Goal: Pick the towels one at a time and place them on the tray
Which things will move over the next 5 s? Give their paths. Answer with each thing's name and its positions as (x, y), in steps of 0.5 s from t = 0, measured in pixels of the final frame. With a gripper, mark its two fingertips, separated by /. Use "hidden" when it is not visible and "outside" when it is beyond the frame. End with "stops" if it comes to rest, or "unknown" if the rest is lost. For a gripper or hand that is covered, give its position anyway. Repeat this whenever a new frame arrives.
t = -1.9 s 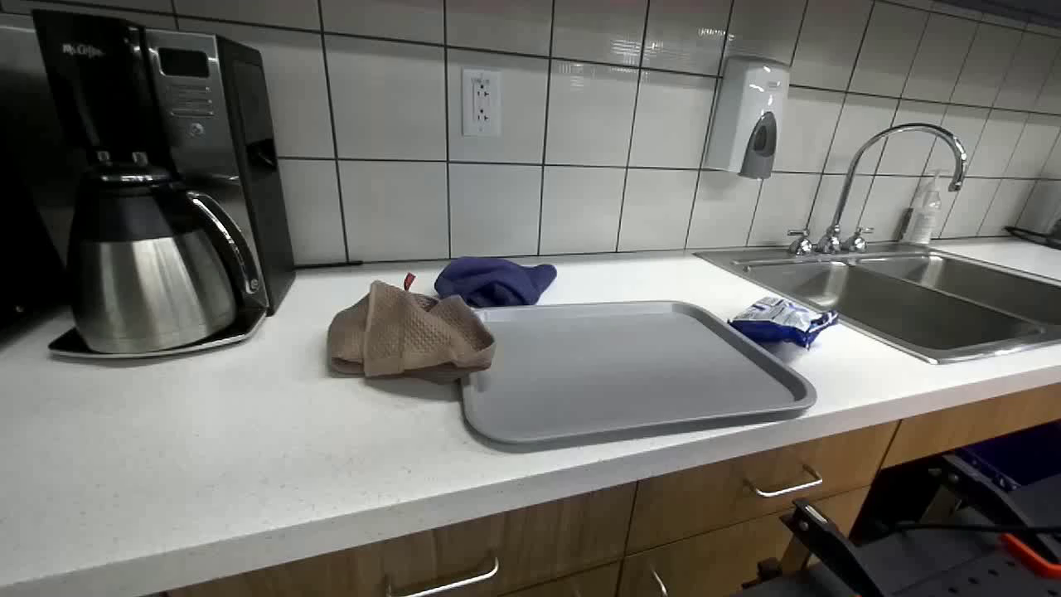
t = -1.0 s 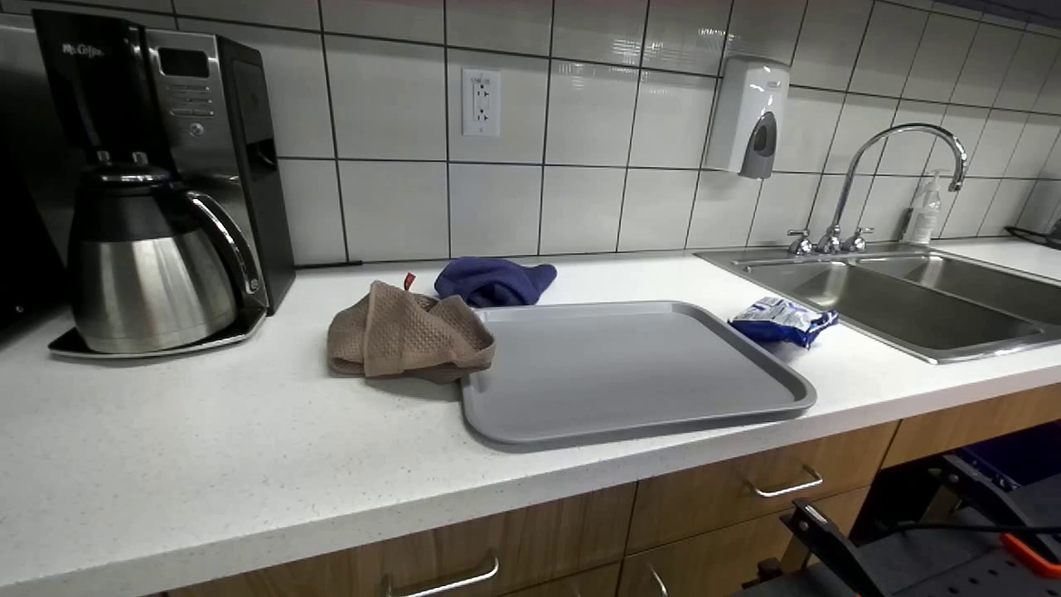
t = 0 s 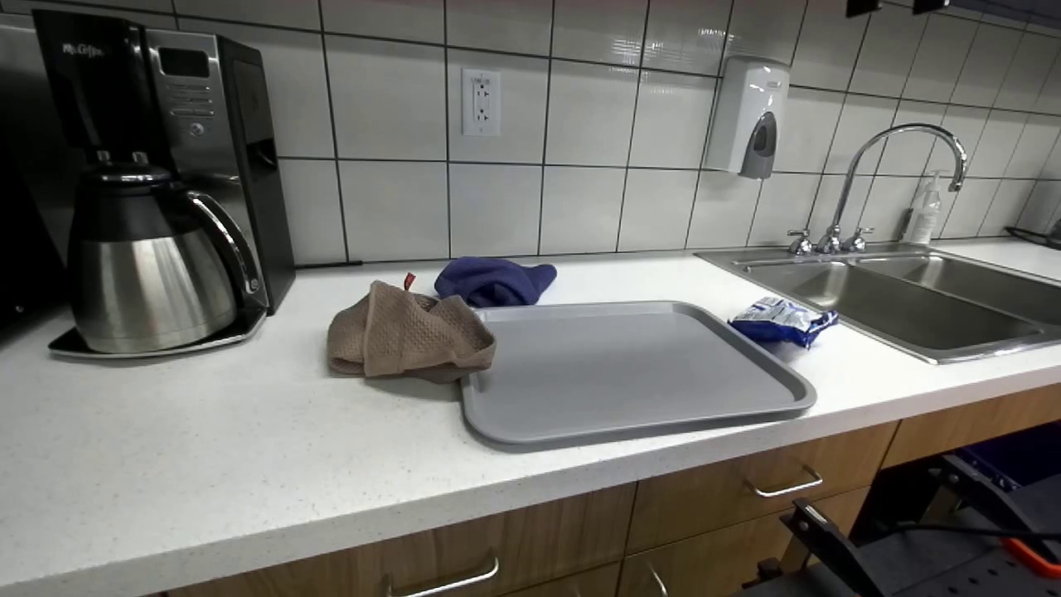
gripper: (923, 11)/(868, 14) (832, 66)/(796, 70) (767, 110)/(741, 118) (705, 154)/(687, 168) (656, 194)/(646, 213) (605, 218)/(597, 239) (556, 231)/(548, 252) (508, 248)/(496, 271) (468, 263)/(451, 289) (461, 274)/(442, 303) (461, 274)/(442, 303)

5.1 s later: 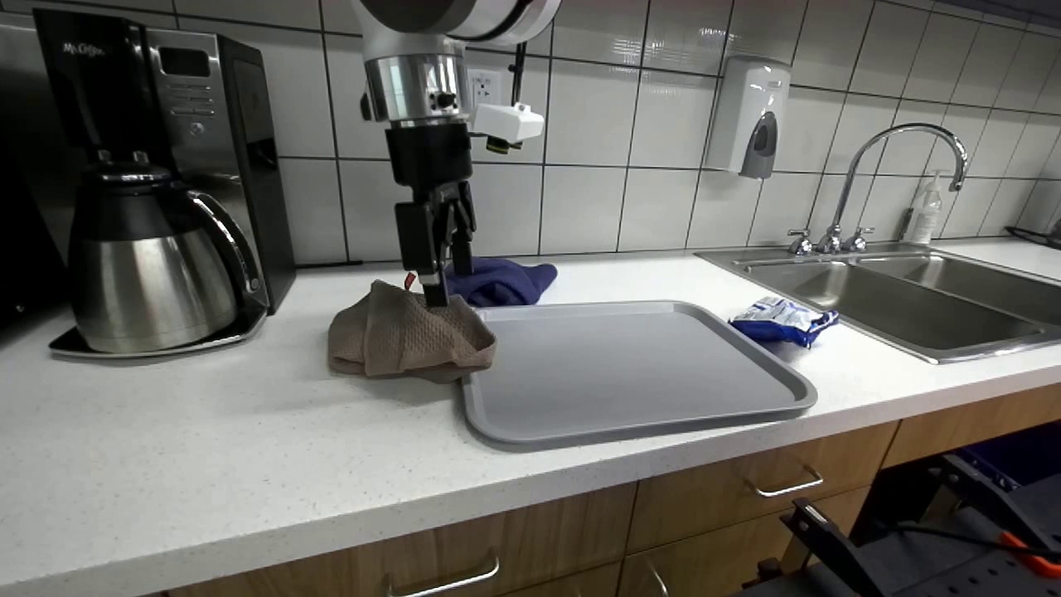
brown towel: (408, 335) (408, 335) (408, 335) (408, 335) (408, 335) (407, 337) (399, 339) (390, 341) (388, 338) (392, 317) (405, 281)
gripper: (461, 274)/(442, 303) (461, 275)/(442, 304) (468, 275)/(448, 303) (469, 281)/(440, 310) (461, 298)/(421, 327) (443, 317)/(397, 346) (421, 330)/(374, 360) (398, 348)/(377, 362) (392, 351)/(386, 354) (392, 329)/(387, 332) (409, 289)/(404, 293)

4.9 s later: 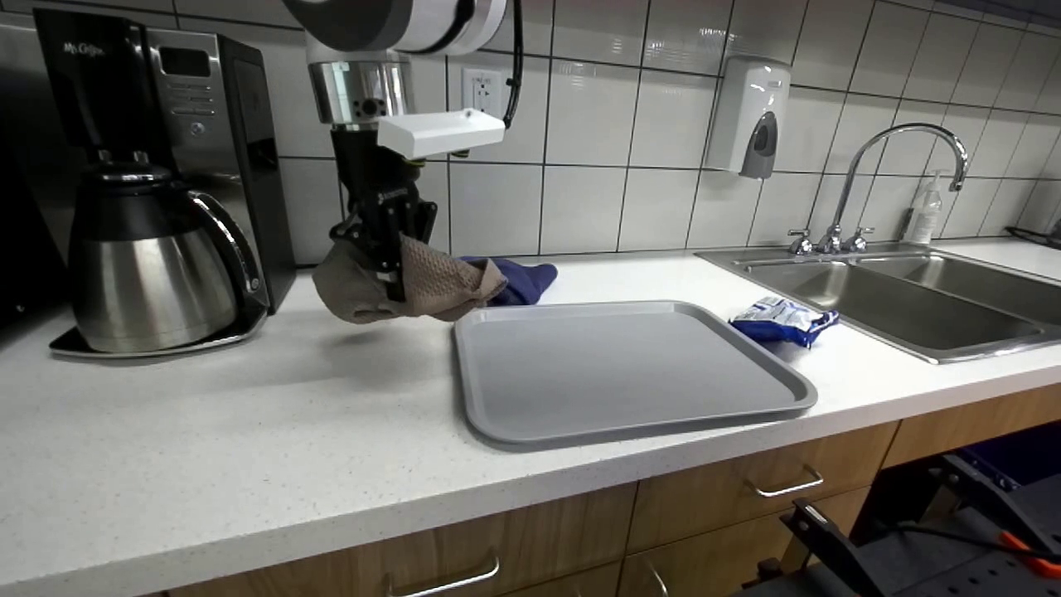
brown towel: (401, 282) (436, 282) (490, 312) (532, 323) (568, 330) (592, 338) (611, 346) (592, 351) (579, 359) stops
gripper: (406, 293)/(400, 297) (433, 293)/(428, 296) (485, 326)/(479, 330) (522, 332)/(516, 335) (561, 340)/(555, 343) (598, 346)/(591, 349) (601, 353)/(594, 356) (587, 355)/(580, 358) (577, 346)/(538, 362) (577, 301)/(519, 325) (583, 277)/(532, 298)

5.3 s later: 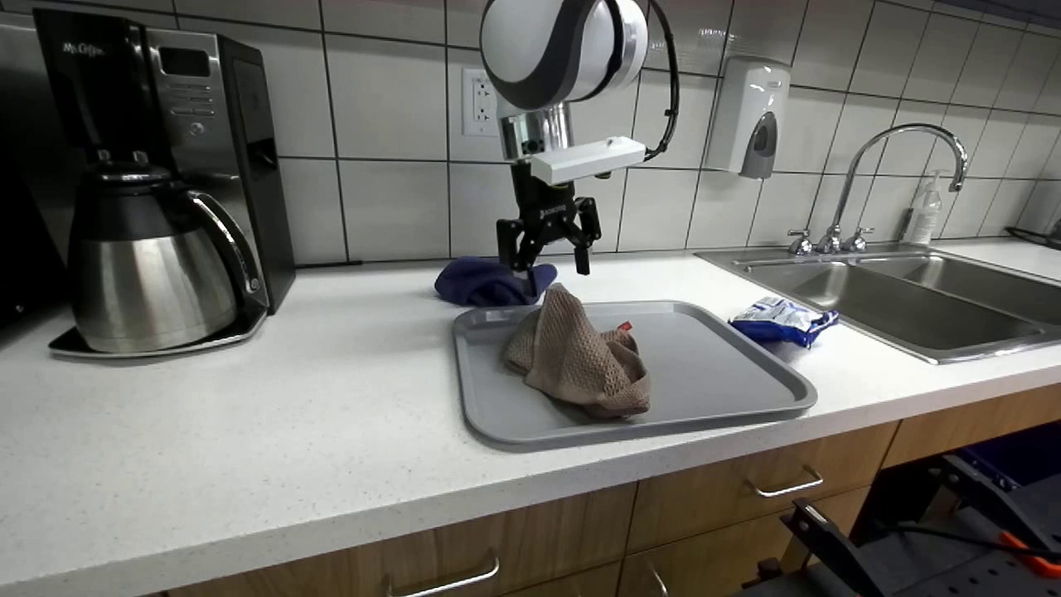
gripper: (580, 274)/(534, 294) (566, 275)/(523, 294) (545, 266)/(503, 282) (536, 265)/(494, 280) (535, 265)/(493, 279) (534, 268)/(492, 282) (536, 271)/(490, 282) (545, 284)/(498, 295) (544, 294)/(496, 305) (532, 297)/(504, 304) (524, 298)/(516, 300)

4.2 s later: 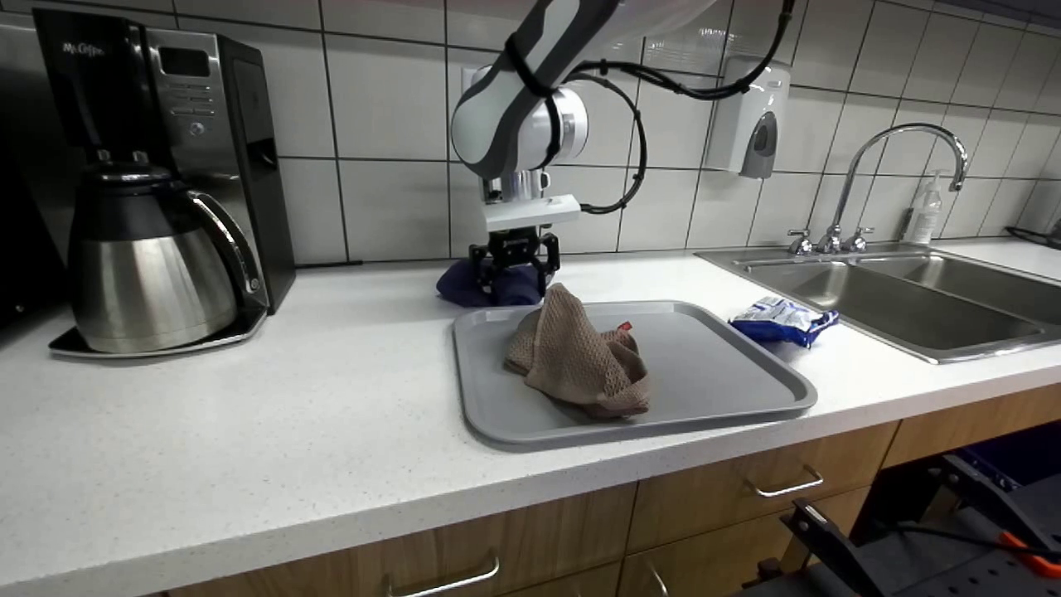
dark blue towel: (494, 284) (499, 280) (505, 276) (511, 272) (519, 264) (536, 251) (562, 250) (589, 253) (603, 260) (608, 273) (613, 285)
gripper: (541, 295)/(497, 305) (527, 298)/(509, 302) (527, 297)/(519, 298) (535, 281)/(527, 282) (543, 264)/(535, 266) (561, 244)/(552, 247) (595, 245)/(586, 248) (622, 247)/(613, 250) (646, 253)/(637, 256) (655, 279)/(645, 281) (647, 293)/(638, 295)

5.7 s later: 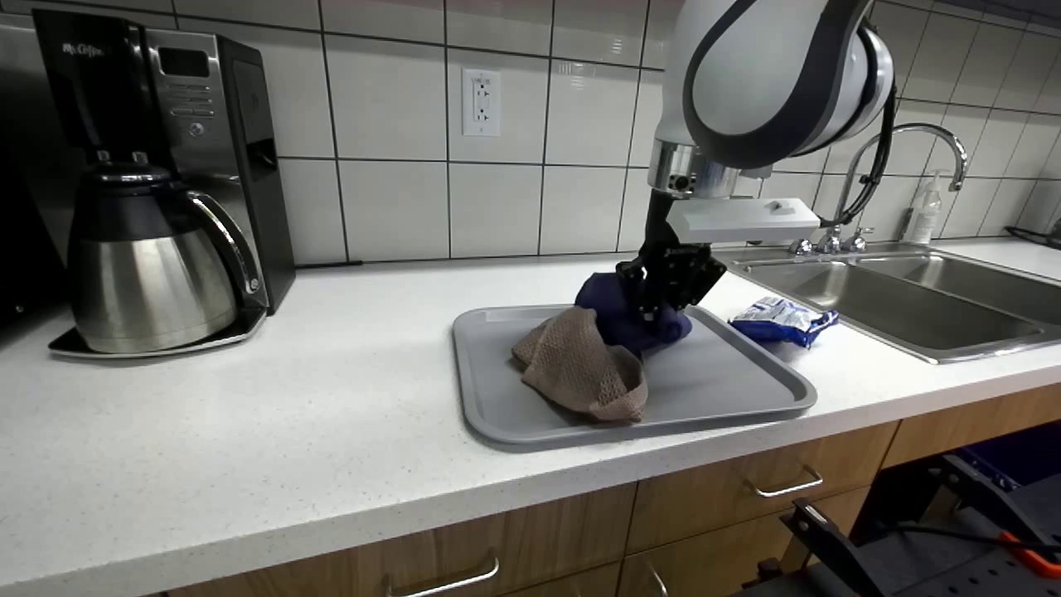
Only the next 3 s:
dark blue towel: (630, 315) (639, 330) (645, 339) stops
gripper: (662, 332)/(652, 334) (667, 362)/(658, 364) (679, 369)/(650, 375) (691, 334)/(632, 346) (678, 283)/(618, 292) (662, 232)/(601, 240) (660, 208)/(597, 215)

